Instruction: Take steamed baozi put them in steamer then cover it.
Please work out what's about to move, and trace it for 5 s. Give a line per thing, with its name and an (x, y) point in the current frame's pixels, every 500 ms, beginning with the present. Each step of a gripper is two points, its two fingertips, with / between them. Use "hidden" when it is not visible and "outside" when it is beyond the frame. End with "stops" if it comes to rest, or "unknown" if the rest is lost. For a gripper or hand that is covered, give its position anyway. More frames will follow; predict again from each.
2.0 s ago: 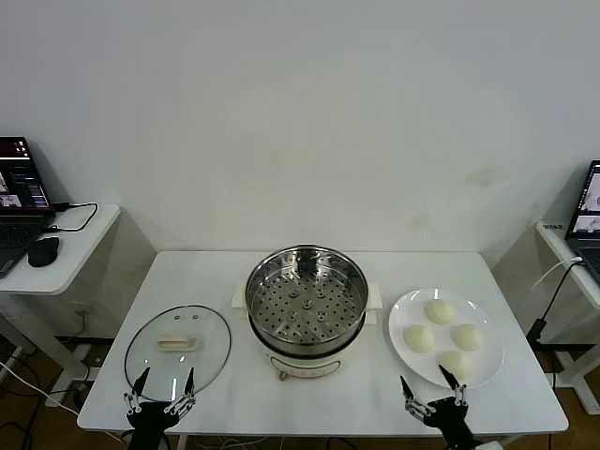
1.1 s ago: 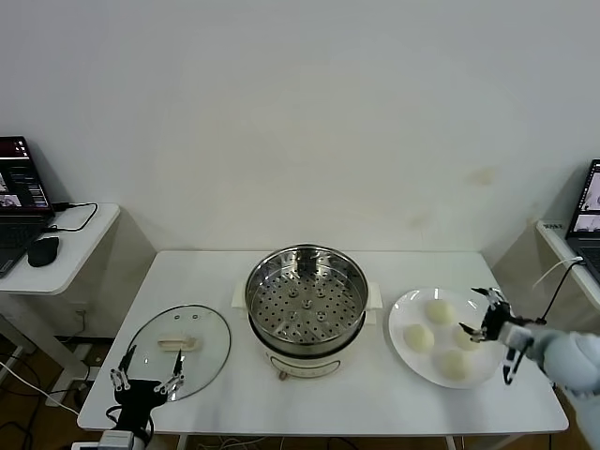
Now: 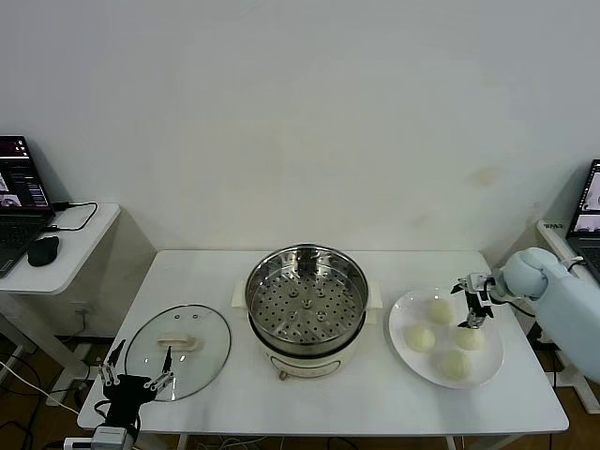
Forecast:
white round baozi: (440, 311) (440, 311) (439, 310) (445, 295) (433, 265) (371, 241) (307, 260) (305, 270) stops
robot's left gripper: (125, 339)/(170, 345) (122, 341)/(167, 347) (120, 340)/(166, 346) (122, 338)/(168, 345) (126, 348)/(170, 349) (122, 353)/(166, 350) (118, 353)/(163, 350) (117, 352)/(162, 348) (116, 354)/(161, 350) (109, 346)/(156, 342) (106, 340)/(153, 337)
robot's right gripper: (450, 296)/(456, 327) (442, 300)/(446, 328) (442, 303)/(445, 323) (449, 281)/(452, 303) (417, 241)/(420, 265) (340, 234)/(348, 257) (297, 258)/(313, 276) (297, 267)/(318, 279) (295, 264)/(324, 278) (336, 235)/(358, 264) (419, 267)/(434, 302)

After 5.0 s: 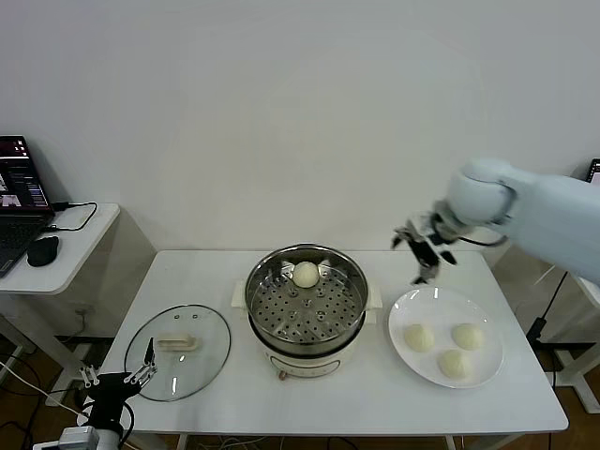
white round baozi: (418, 337) (418, 337) (418, 337) (418, 337) (418, 337) (420, 310) (423, 283) (365, 283) (307, 283) (275, 292) (276, 298)
robot's left gripper: (106, 340)/(153, 337) (105, 342)/(151, 339) (101, 344)/(148, 342) (98, 343)/(146, 340) (98, 343)/(146, 340) (99, 342)/(147, 340) (105, 339)/(152, 337) (97, 335)/(145, 332) stops
robot's right gripper: (419, 267)/(434, 302) (439, 304)/(452, 339) (434, 316)/(445, 350) (424, 321)/(433, 353) (419, 326)/(426, 352) (425, 318)/(429, 341) (418, 256)/(420, 281) (349, 241)/(349, 267) (294, 268)/(295, 293) (280, 284)/(281, 309) (293, 268)/(296, 302)

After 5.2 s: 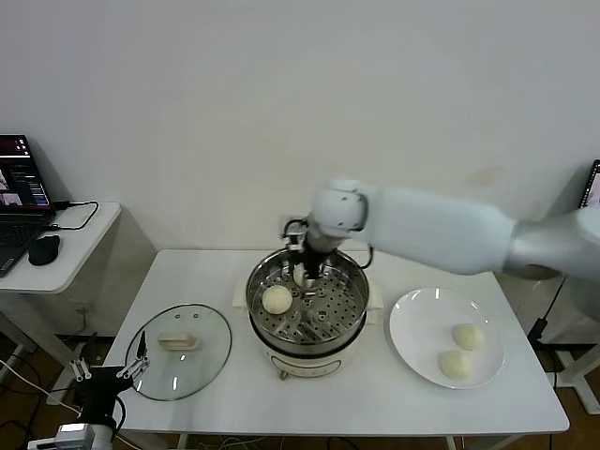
white round baozi: (455, 365) (455, 365) (455, 365) (455, 365) (455, 365) (455, 364) (436, 333) (404, 284) (366, 252) (316, 288) (304, 319)
robot's left gripper: (97, 331)/(145, 329) (105, 332)/(152, 331) (106, 335)/(153, 334) (107, 337)/(154, 336) (108, 338)/(154, 337) (106, 338)/(152, 337) (104, 337)/(151, 336) (104, 336)/(151, 335) (101, 335)/(148, 334) (96, 337)/(144, 334) (90, 339)/(139, 336)
robot's right gripper: (316, 260)/(321, 294) (398, 274)/(410, 310) (449, 314)/(463, 351) (455, 340)/(469, 377) (455, 346)/(466, 381) (455, 354)/(462, 378) (454, 337)/(461, 360) (427, 260)/(432, 283) (349, 242)/(358, 266) (304, 285)/(322, 305) (296, 316)/(318, 329)

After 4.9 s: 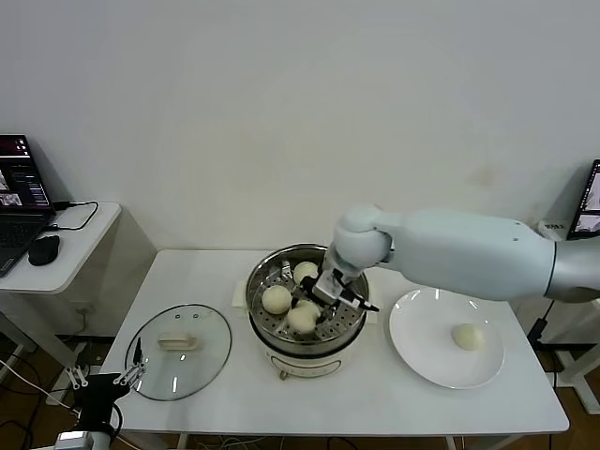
white round baozi: (303, 317) (307, 324) stops
white round baozi: (468, 337) (468, 337) (468, 337) (468, 337) (468, 337) (468, 337) (468, 337) (468, 337) (473, 331) (423, 304) (373, 278)
robot's left gripper: (91, 339)/(140, 336) (92, 340)/(140, 336) (91, 335)/(139, 333) (96, 329)/(144, 329) (103, 329)/(149, 329) (98, 334)/(145, 334) (94, 334)/(142, 334) (94, 335)/(141, 334) (93, 333)/(141, 332) (98, 328)/(146, 328) (99, 328)/(146, 328)
robot's right gripper: (295, 312)/(317, 327) (295, 319)/(324, 333) (299, 292)/(332, 312) (373, 261)/(394, 294) (460, 284)/(471, 319) (488, 312)/(496, 347) (479, 321)/(485, 354) (473, 327)/(477, 354) (476, 320)/(479, 342) (448, 268)/(449, 292) (378, 251)/(378, 275)

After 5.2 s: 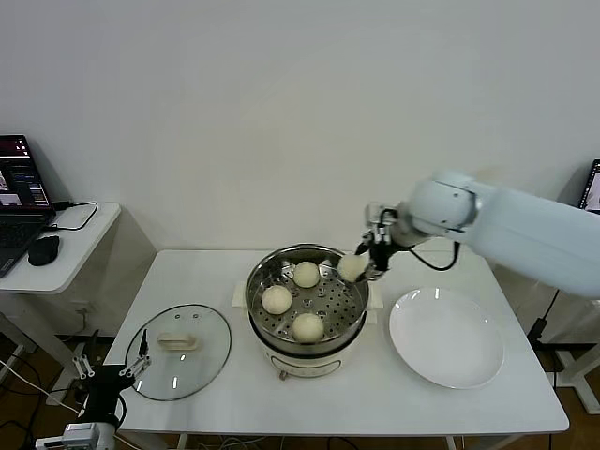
white round baozi: (352, 267) (330, 287) (333, 294) stops
robot's left gripper: (98, 329)/(145, 328) (93, 331)/(141, 330) (93, 332)/(141, 330) (94, 331)/(142, 329) (103, 329)/(150, 327) (106, 327)/(153, 328) (118, 324)/(154, 342) (143, 328)/(159, 352) (162, 320)/(170, 344) (170, 312)/(176, 336) (174, 306)/(180, 329)
robot's right gripper: (356, 258)/(356, 282) (338, 277)/(338, 300) (339, 276)/(339, 307) (335, 252)/(332, 287) (345, 229)/(326, 261) (403, 241)/(370, 263) (492, 299)/(449, 307) (525, 333)/(479, 334) (540, 351)/(492, 349) (543, 357)/(495, 355) (538, 357)/(491, 356)

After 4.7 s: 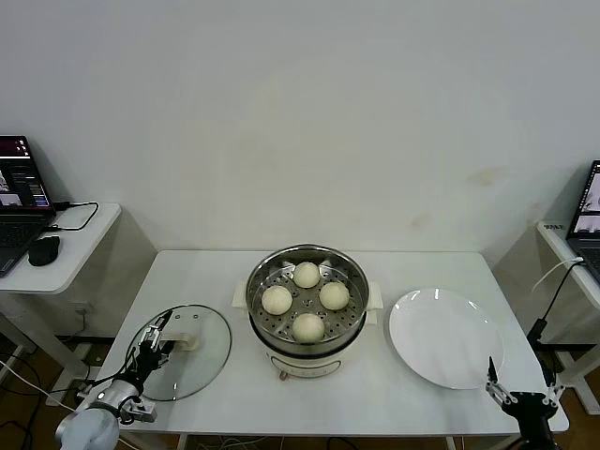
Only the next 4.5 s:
glass lid with cream handle: (178, 352) (179, 351) (179, 351) (169, 351) (144, 330) (151, 313) (207, 301) (263, 289) (293, 289) (304, 293)
robot's left gripper: (172, 309)/(177, 332) (174, 309)/(179, 328) (174, 318)/(176, 323) (167, 317)/(168, 319) (139, 301)/(140, 303) (133, 266)/(134, 269) (204, 253)/(205, 256) (259, 241)/(260, 244) (288, 242)/(289, 245) (301, 249)/(301, 252)
robot's right gripper: (540, 358)/(492, 356) (536, 357)/(489, 355) (532, 359)/(485, 357) (523, 358)/(477, 358) (508, 357)/(463, 358) (496, 355)/(452, 358) (493, 359)/(449, 362) (488, 361)/(446, 365) (483, 361)/(441, 365) (483, 362)/(441, 366)

